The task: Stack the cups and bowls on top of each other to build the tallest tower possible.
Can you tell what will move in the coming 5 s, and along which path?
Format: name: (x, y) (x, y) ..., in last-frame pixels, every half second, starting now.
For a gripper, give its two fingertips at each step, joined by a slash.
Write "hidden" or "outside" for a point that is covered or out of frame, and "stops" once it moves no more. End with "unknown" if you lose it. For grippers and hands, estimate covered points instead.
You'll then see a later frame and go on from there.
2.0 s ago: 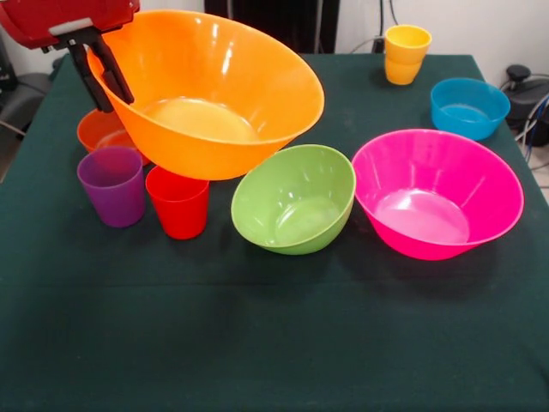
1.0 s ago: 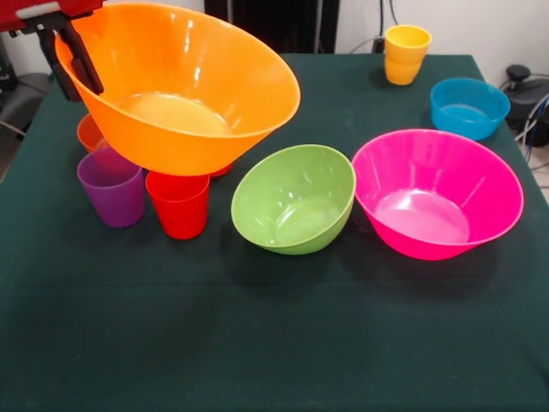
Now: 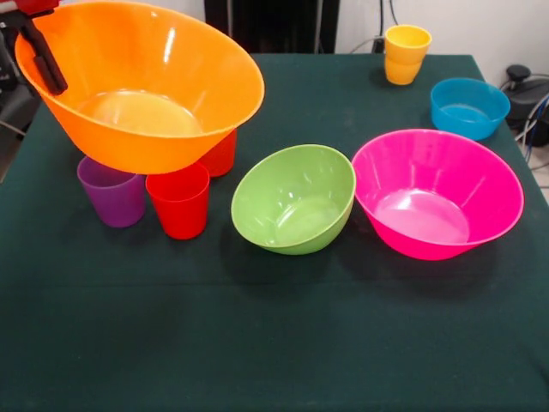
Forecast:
large orange bowl: (140, 87) (139, 105) (147, 117) (147, 124) (146, 124) (144, 122) (130, 119) (121, 113) (133, 99) (162, 89) (162, 89)
gripper: (54, 97)/(54, 97) (62, 117)/(62, 117) (71, 130)/(71, 130) (69, 134)/(69, 134) (69, 133)/(69, 133) (67, 130)/(67, 130) (55, 125)/(55, 125) (45, 122)/(45, 122) (70, 100)/(70, 100) (100, 94)/(100, 94) (98, 96)/(98, 96)

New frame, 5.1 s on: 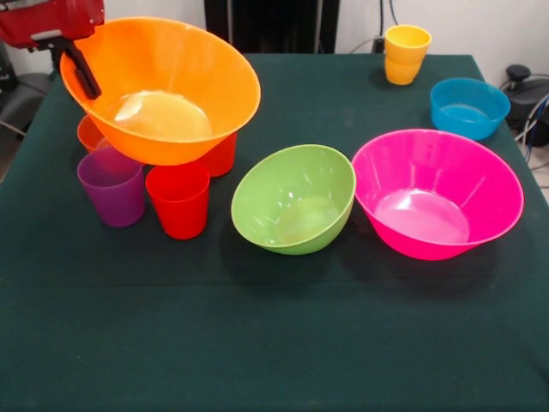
large orange bowl: (160, 90) (151, 107) (150, 111) (148, 113) (146, 120) (142, 130) stops
gripper: (94, 97)/(94, 97) (84, 113)/(84, 113) (85, 118)/(85, 118) (83, 118)/(83, 118) (84, 132)/(84, 132) (86, 139)/(86, 139) stops

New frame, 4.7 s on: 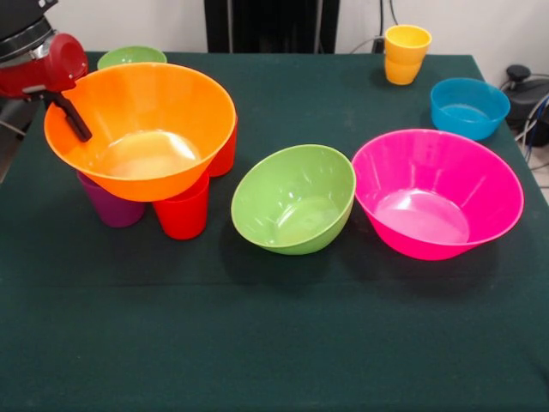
gripper: (85, 140)/(85, 140) (87, 139)/(82, 140) (97, 137)/(71, 141) (86, 132)/(59, 136) (68, 123)/(40, 126) (46, 107)/(16, 110) (26, 88)/outside (7, 53)/outside (19, 14)/outside outside outside

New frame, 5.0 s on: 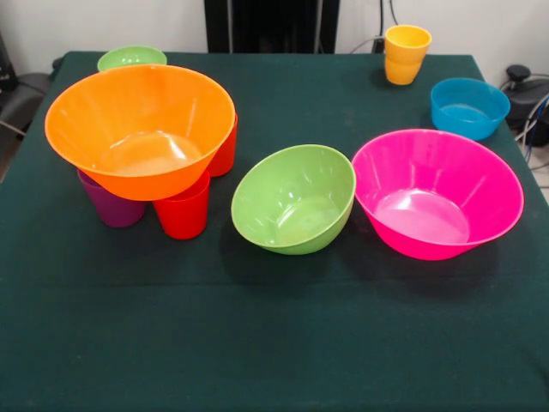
gripper: outside (153, 16)/(111, 16) (179, 19)/(137, 17) (204, 19)/(161, 15) (217, 22)/(175, 17) (222, 28)/(181, 21) (209, 27)/(170, 19) (210, 25)/(170, 17) (240, 23)/(200, 15) (254, 29)/(214, 21) (258, 49)/(220, 41)

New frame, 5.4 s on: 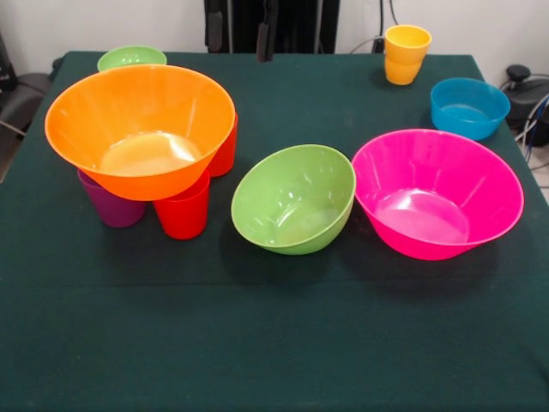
gripper: (261, 60)/(224, 51) (263, 65)/(227, 56) (269, 70)/(234, 60) (297, 85)/(261, 74) (304, 106)/(268, 96) (300, 135)/(266, 124) (302, 144)/(268, 133) (311, 143)/(276, 132) (304, 140)/(270, 129) stops

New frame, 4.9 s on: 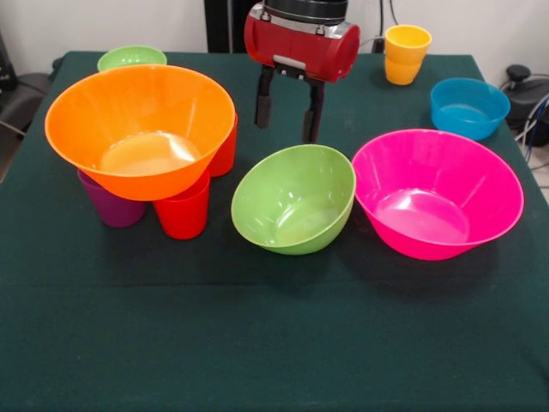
gripper: (303, 140)/(270, 129) (302, 142)/(268, 131) (300, 143)/(266, 131) (296, 144)/(262, 132) (296, 144)/(262, 132) (296, 144)/(262, 132) (296, 144)/(262, 132) (300, 144)/(266, 132) (304, 143)/(269, 131) (309, 144)/(275, 132) (322, 144)/(286, 133)

